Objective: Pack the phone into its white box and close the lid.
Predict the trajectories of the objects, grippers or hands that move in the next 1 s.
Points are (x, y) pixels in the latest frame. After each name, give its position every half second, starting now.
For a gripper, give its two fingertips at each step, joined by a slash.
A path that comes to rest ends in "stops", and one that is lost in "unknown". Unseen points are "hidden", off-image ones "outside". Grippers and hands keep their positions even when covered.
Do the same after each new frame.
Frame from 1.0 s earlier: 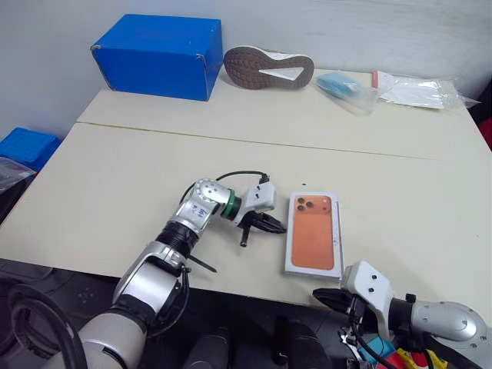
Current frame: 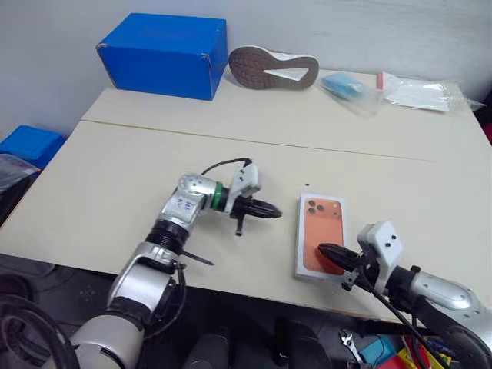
left gripper: (281, 215)/(282, 213) (303, 214)/(304, 212) (299, 217)/(301, 214)

